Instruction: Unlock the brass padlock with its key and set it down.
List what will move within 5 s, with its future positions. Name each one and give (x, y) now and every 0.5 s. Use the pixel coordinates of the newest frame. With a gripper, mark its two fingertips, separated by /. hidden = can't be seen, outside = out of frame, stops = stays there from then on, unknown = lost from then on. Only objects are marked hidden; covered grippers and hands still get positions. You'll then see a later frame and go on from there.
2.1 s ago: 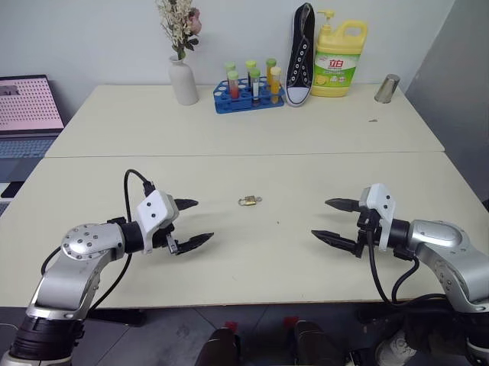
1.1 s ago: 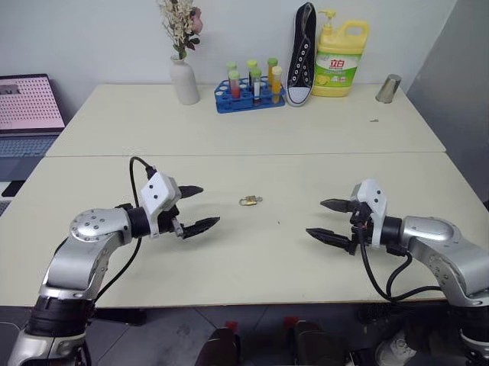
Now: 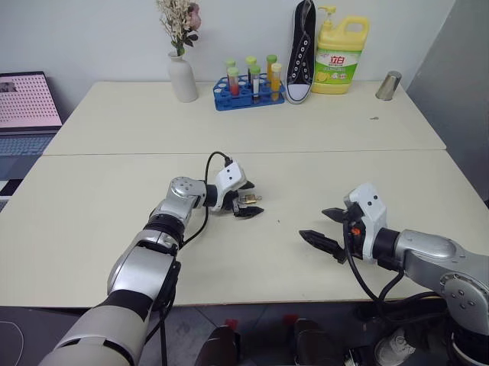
brass padlock: (248, 199) (245, 199) (240, 197) (249, 201) (263, 203) (261, 207) stops
small metal key: (258, 197) (256, 198) (251, 196) (262, 201) (277, 203) (274, 207) stops
left gripper: (255, 186)/(264, 210) (251, 187)/(259, 210) (246, 194)/(249, 201) (257, 195)/(259, 206) (274, 194)/(273, 208) (271, 198)/(270, 212) stops
right gripper: (321, 211)/(299, 231) (321, 212)/(298, 232) (321, 210)/(298, 230) (312, 203)/(291, 225) (300, 198)/(282, 222) (286, 195)/(270, 216) (275, 205)/(272, 208) stops

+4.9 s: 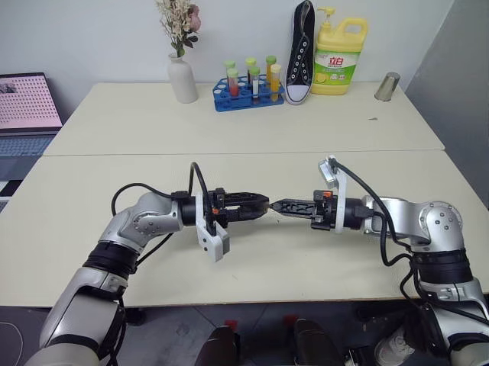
brass padlock: (258, 206) (260, 209) (262, 210) (263, 209) (264, 209) (265, 207) (275, 201) (271, 202) stops
small metal key: (273, 206) (274, 210) (277, 212) (278, 211) (279, 211) (280, 211) (290, 206) (285, 206) stops
left gripper: (269, 198)/(267, 210) (271, 201)/(269, 213) (274, 203)/(272, 215) (275, 202)/(271, 216) (277, 202)/(270, 218) (269, 201)/(267, 222) (236, 182)/(243, 201) (264, 187)/(265, 193) (264, 197)/(264, 201) (265, 201)/(265, 204) (266, 201)/(268, 204)
right gripper: (271, 205)/(270, 206) (284, 202)/(275, 213) (291, 199)/(277, 220) (277, 203)/(269, 215) (268, 207)/(264, 212) (267, 206)/(262, 211) (279, 201)/(274, 207) (275, 201)/(270, 208) stops

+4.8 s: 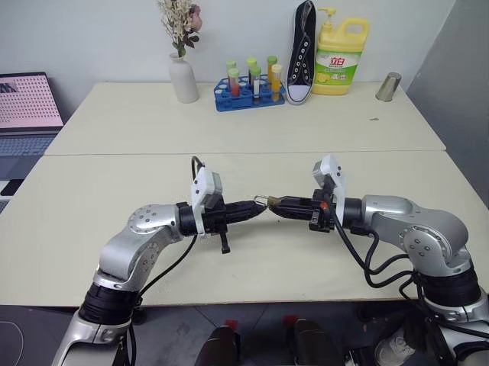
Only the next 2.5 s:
brass padlock: (267, 201) (270, 201) (270, 210) (271, 220) (274, 225) (278, 224)
small metal key: (283, 205) (283, 207) (284, 216) (284, 225) (286, 230) (290, 228)
left gripper: (266, 204)/(267, 207) (267, 196)/(269, 199) (259, 204)/(260, 222) (251, 212)/(252, 245) (243, 214)/(247, 253) (231, 212)/(241, 246)
right gripper: (273, 201)/(269, 207) (273, 202)/(269, 209) (273, 211)/(269, 218) (274, 221)/(270, 227) (287, 224)/(280, 236) (319, 213)/(309, 242)

